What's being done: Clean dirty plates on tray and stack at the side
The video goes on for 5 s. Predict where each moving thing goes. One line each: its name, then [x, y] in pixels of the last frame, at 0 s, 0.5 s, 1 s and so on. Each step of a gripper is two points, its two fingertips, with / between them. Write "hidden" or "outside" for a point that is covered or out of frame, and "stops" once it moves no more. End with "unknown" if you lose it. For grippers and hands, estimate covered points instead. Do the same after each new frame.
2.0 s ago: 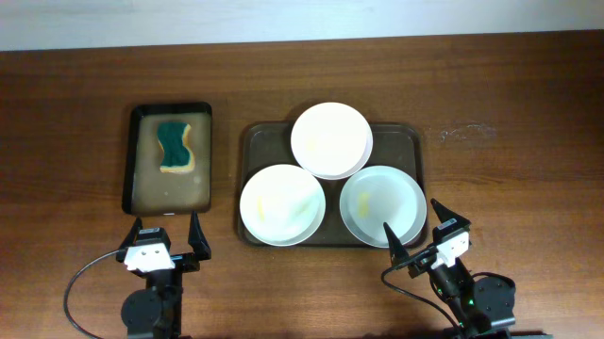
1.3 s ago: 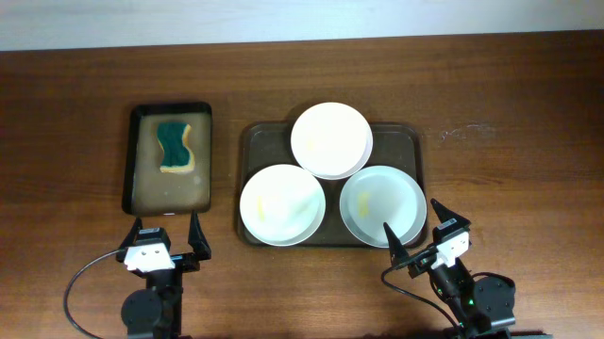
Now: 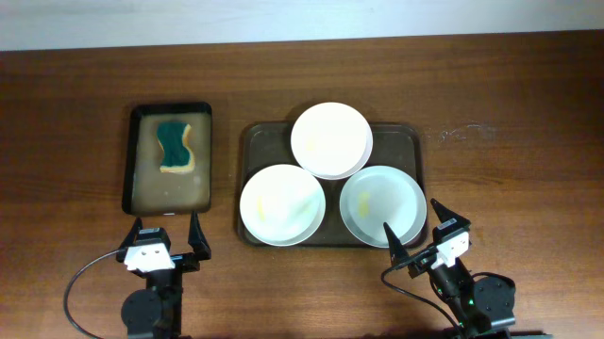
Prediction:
robot's left gripper: [142, 219]/[193, 212] [142, 219]/[193, 212] [142, 219]/[193, 212] [142, 219]/[193, 212] [142, 218]/[193, 211] [182, 208]/[235, 244] [163, 152]/[216, 164] [155, 126]/[199, 112] [153, 141]/[193, 128] [166, 155]/[195, 146] [164, 157]/[196, 147]

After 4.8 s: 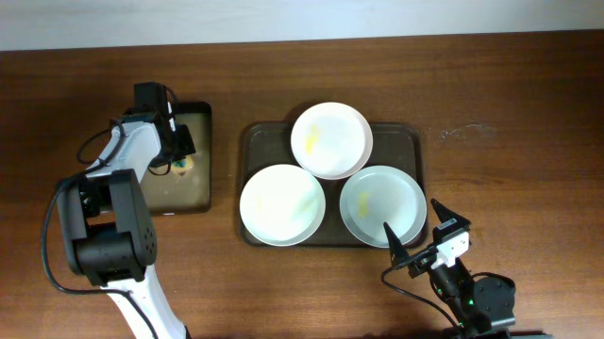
green and yellow sponge: [177, 149] [176, 147] [176, 147] [176, 147] [176, 147] [161, 117] [156, 103] [158, 100] [141, 74] [154, 96] [168, 122]
robot's left gripper: [180, 153]/[180, 152] [160, 152]/[199, 140] [161, 156]/[199, 144] [162, 158]/[197, 147] [177, 147]/[180, 146] [167, 128]/[167, 128] [152, 101]/[152, 101] [153, 97]/[153, 97] [130, 69]/[130, 69] [163, 120]/[163, 120] [153, 101]/[153, 101]

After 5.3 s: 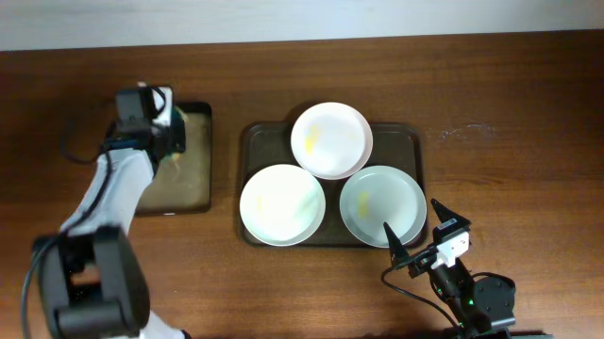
green and yellow sponge: [172, 132] [171, 134] [164, 111] [211, 135] [278, 163] [281, 200] stops
robot's left gripper: [168, 131]/[168, 131] [164, 129]/[164, 129] [164, 135]/[164, 135] [165, 103]/[165, 103] [280, 164]/[280, 164] [283, 197]/[283, 197] [265, 203]/[297, 192] [182, 180]/[227, 155] [168, 197]/[213, 172] stops
robot's right gripper: [386, 223]/[430, 201] [386, 223]/[430, 201] [386, 223]/[430, 201] [386, 223]/[430, 201] [386, 223]/[430, 201] [386, 223]/[430, 201] [386, 223]/[430, 201] [383, 223]/[427, 196] [407, 265]/[462, 211] [373, 223]/[397, 164] [327, 176]/[359, 165]

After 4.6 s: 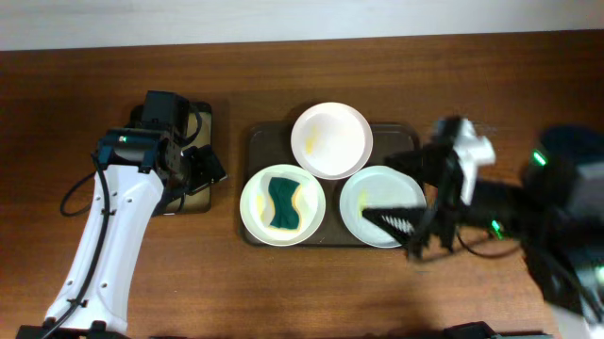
green and yellow sponge: [284, 202] [284, 202] [284, 202] [284, 202] [284, 202] [284, 202] [284, 202] [284, 203] [278, 203] [264, 200] [250, 190]
robot's left gripper: [169, 200]/[214, 174] [170, 199]/[215, 174] [170, 199]/[215, 173] [170, 199]/[215, 173] [190, 195]/[228, 176] [233, 202]/[268, 187] [249, 196]/[267, 189] [271, 202]/[289, 196] [282, 205]/[285, 205] [247, 206]/[247, 206] [246, 191]/[246, 191]
robot's right gripper: [362, 209]/[382, 161] [323, 175]/[342, 168] [315, 192]/[333, 188] [315, 192]/[329, 191] [322, 193]/[323, 193] [319, 198]/[329, 196] [320, 197]/[323, 196] [319, 197]/[323, 196] [319, 197]/[323, 196] [314, 198]/[318, 197] [313, 198]/[317, 198]

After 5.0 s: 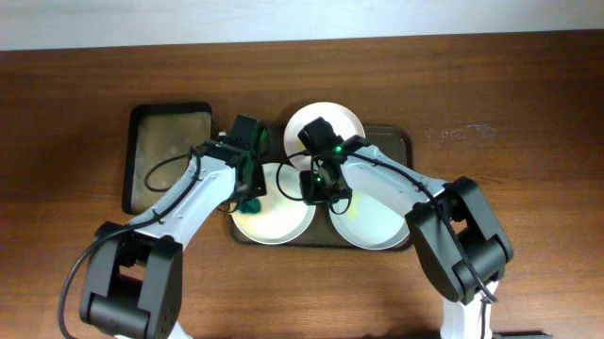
green and yellow sponge: [250, 190] [264, 194] [277, 197] [242, 189] [207, 191] [188, 206] [188, 213] stops
cream plate: [273, 203] [275, 204] [277, 204] [277, 204] [287, 192] [295, 163] [286, 145] [298, 145] [338, 152] [462, 140] [465, 149]
robot's left gripper: [246, 191]/[246, 191] [278, 193]/[278, 193] [274, 198]/[274, 198] [230, 198]/[230, 198] [196, 185]/[196, 185] [178, 205]/[178, 205] [179, 210]/[179, 210] stops
robot's right gripper: [313, 198]/[317, 198] [314, 197]/[317, 197] [316, 197]/[319, 197] [316, 197]/[316, 197] [326, 177]/[326, 177] [320, 141]/[320, 141] [303, 121]/[303, 120] [313, 141]/[313, 141] [388, 136]/[388, 136] [503, 155]/[503, 155] [475, 140]/[510, 162]

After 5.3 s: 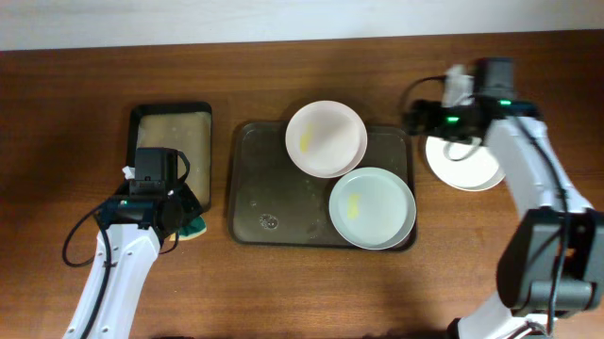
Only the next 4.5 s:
green and yellow sponge: [188, 214] [188, 214] [188, 212] [204, 198] [233, 186] [242, 186] [256, 184] [271, 188] [246, 164] [268, 174]
pale pink plate: [327, 138] [327, 138] [301, 148] [290, 172] [282, 182] [276, 191] stops
robot's left gripper: [179, 212]/[179, 212] [179, 212]/[179, 212] [179, 211]/[179, 211] [193, 200]/[193, 200] [230, 185]/[230, 185] [237, 186]/[237, 186] [261, 180]/[261, 180] [267, 184]/[267, 184] [229, 159]/[229, 159] [275, 173]/[275, 173]
robot's right gripper: [397, 121]/[435, 126] [353, 135]/[370, 134] [338, 151]/[344, 151] [321, 184]/[328, 183] [314, 180]/[321, 179] [310, 180]/[314, 179] stops

